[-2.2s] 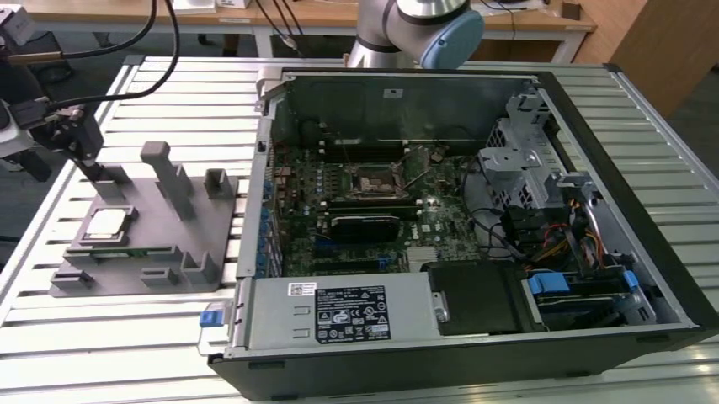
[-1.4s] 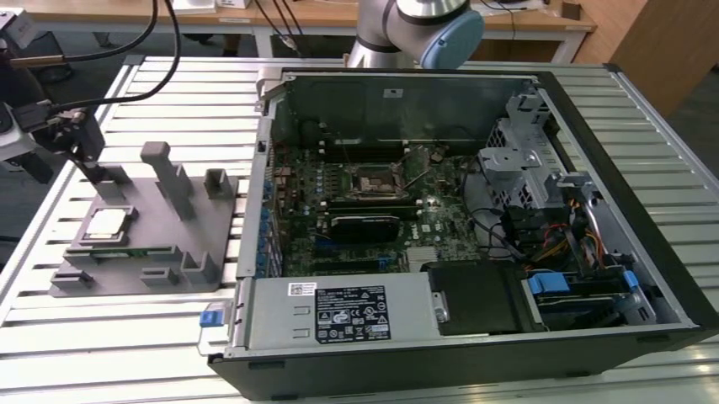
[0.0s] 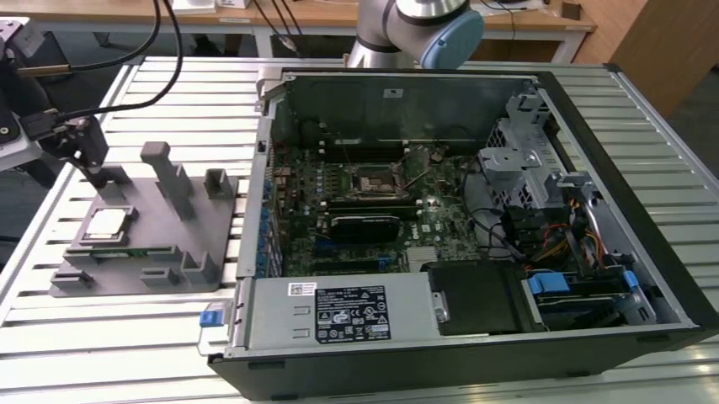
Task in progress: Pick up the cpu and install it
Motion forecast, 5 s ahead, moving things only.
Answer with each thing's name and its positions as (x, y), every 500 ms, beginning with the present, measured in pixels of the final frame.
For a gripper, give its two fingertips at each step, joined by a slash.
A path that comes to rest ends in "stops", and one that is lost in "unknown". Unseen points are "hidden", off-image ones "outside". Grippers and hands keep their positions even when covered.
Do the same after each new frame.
gripper: (108, 203)/(65, 205) (109, 206)/(66, 208) (110, 209)/(68, 211) (113, 212)/(71, 214) (115, 215)/(73, 217) (116, 218)/(75, 220) (117, 221)/(76, 223) (119, 224)/(78, 226) (121, 226)/(81, 228) (123, 229)/(83, 231) (124, 231)/(84, 233)

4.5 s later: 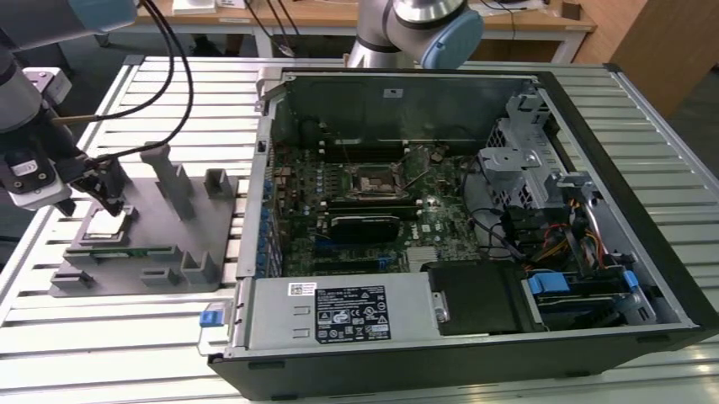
gripper: (123, 229)/(83, 231) (124, 231)/(84, 233) (126, 232)/(87, 234) (126, 232)/(87, 234) (127, 233)/(87, 235) (127, 234)/(88, 235) (129, 235)/(90, 237) (130, 237)/(92, 239) stops

